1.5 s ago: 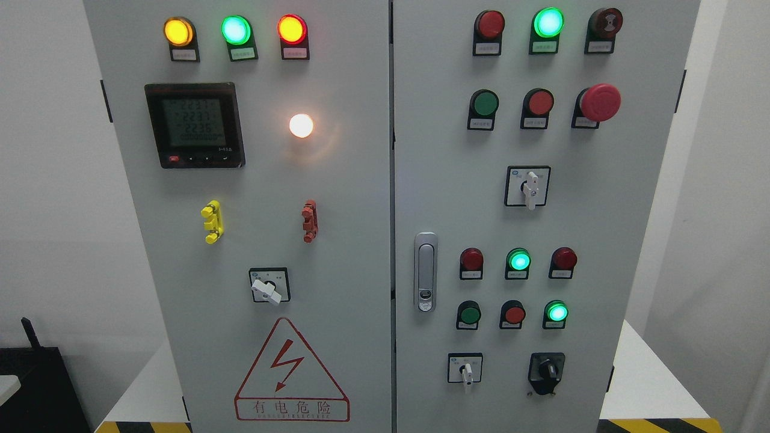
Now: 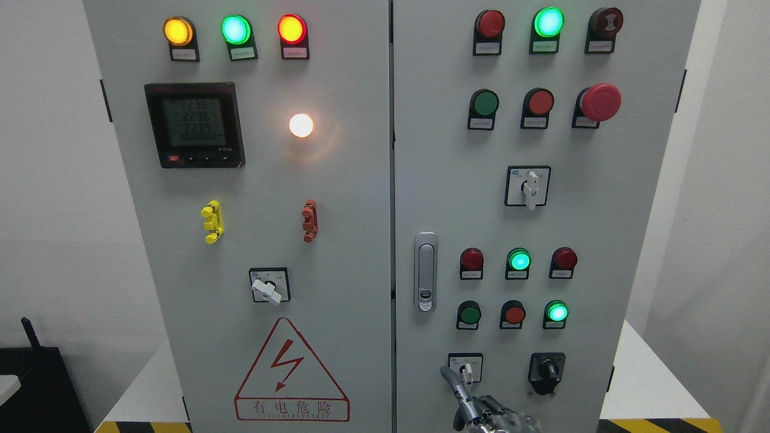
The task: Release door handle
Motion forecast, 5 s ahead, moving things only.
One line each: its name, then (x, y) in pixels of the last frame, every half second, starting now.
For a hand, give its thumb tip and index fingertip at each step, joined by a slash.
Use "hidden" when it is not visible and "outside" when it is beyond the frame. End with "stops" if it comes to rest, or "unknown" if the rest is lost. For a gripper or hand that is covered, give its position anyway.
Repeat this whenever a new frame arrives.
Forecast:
grey robot hand: (423, 432)/(443, 369) (413, 417)/(434, 349) (402, 402)/(426, 330) (395, 391)/(419, 320) (394, 382)/(419, 312) (401, 374)/(425, 307) (404, 371)/(429, 306) (404, 367)/(430, 301) (404, 372)/(430, 307) (401, 375)/(425, 308) (398, 376)/(423, 308)

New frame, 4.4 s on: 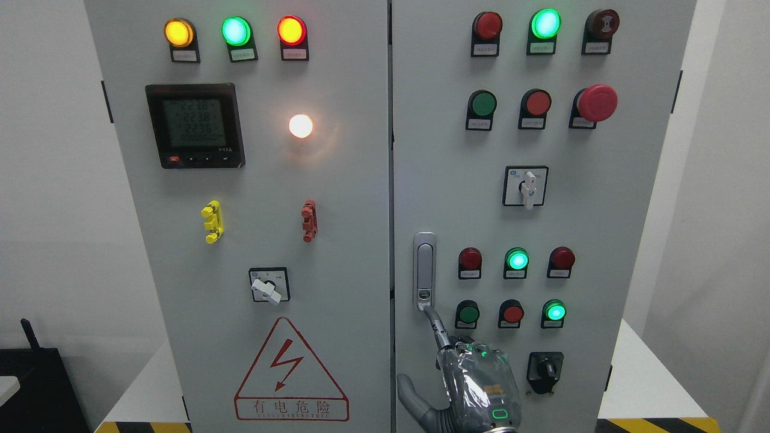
grey robot hand: (402, 375)/(426, 308) (398, 375)/(423, 308) (398, 376)/(423, 308) (398, 376)/(423, 308) (398, 376)/(423, 308) (397, 376)/(423, 308) (394, 374)/(422, 309) (393, 371)/(423, 307) (398, 369)/(427, 308) (410, 362)/(434, 329) (409, 355)/(437, 354)

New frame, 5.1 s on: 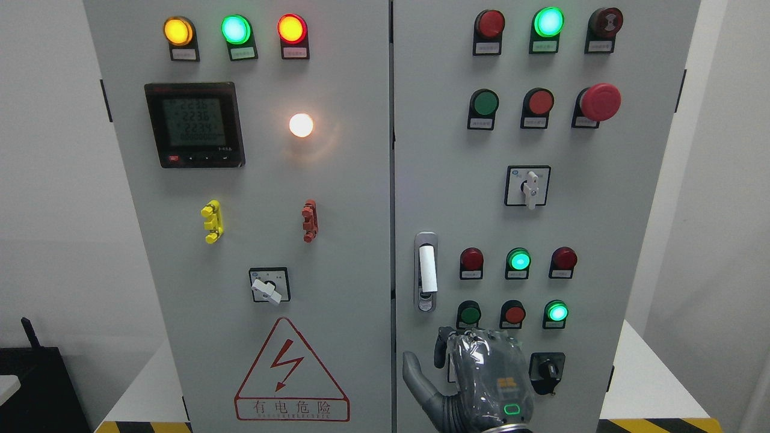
grey robot hand: (408, 354)/(438, 360) (409, 331)/(449, 355) (412, 310)/(450, 337) (414, 297)/(451, 325) (417, 288)/(452, 319) (419, 284)/(454, 318) (426, 284)/(461, 316) (434, 285)/(466, 316) (440, 285)/(472, 316) (448, 281)/(477, 311) (452, 276)/(480, 307)

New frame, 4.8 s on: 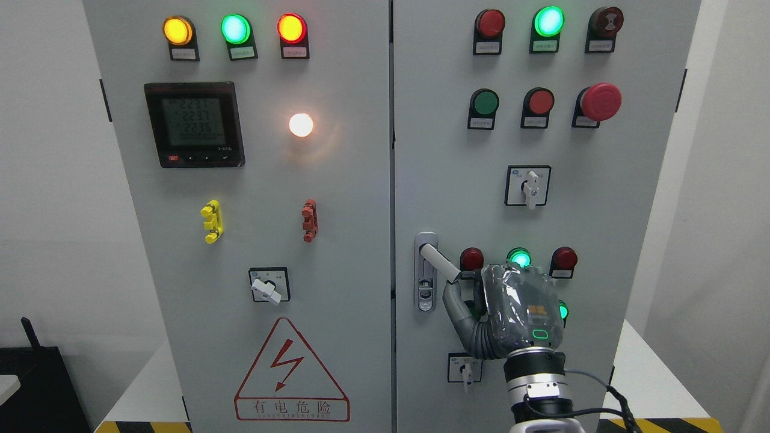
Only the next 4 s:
grey robot hand: (451, 278)/(479, 309) (452, 273)/(481, 304) (452, 268)/(482, 301) (451, 272)/(479, 304) (455, 287)/(483, 319) (480, 312)/(504, 333) (510, 325)/(527, 316) (529, 330)/(551, 276) (539, 334)/(565, 266)

